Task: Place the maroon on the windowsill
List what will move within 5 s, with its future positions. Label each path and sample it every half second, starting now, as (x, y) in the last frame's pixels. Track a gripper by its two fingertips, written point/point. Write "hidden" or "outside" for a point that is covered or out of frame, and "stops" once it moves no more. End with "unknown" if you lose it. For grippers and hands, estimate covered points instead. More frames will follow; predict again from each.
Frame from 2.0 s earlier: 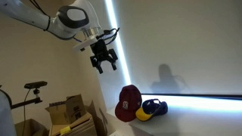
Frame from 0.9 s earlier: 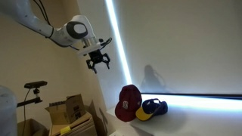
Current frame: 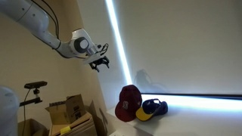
gripper: (108, 68)/(99, 71) (121, 69)/(112, 73) (120, 71)/(111, 74) (124, 80)/(115, 82) (130, 76)/(122, 78) (128, 80)/(120, 82) (128, 84)/(120, 85) (128, 85)/(120, 85) (129, 84)/(120, 85) (128, 85)/(120, 85) (128, 91)/(120, 91)

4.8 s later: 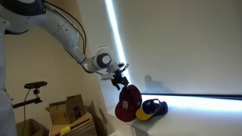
maroon baseball cap: (128, 104) (128, 104) (129, 103) (131, 101) (132, 75) (129, 40) (150, 27) (174, 21) (182, 39) (184, 63) (196, 83)
gripper: (128, 89)/(119, 89) (128, 92)/(121, 92) (126, 93)/(124, 93) (125, 92)/(125, 92) (122, 68)/(122, 68) (116, 36)/(116, 36) (132, 19)/(131, 19) (158, 12)/(157, 13) (170, 31)/(170, 31) (172, 54)/(171, 54) (184, 71)/(183, 71)

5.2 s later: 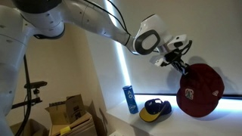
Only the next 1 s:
maroon baseball cap: (200, 91) (196, 101) (191, 111)
gripper: (188, 77)/(187, 77) (190, 83)/(190, 83) (180, 86)/(177, 83)

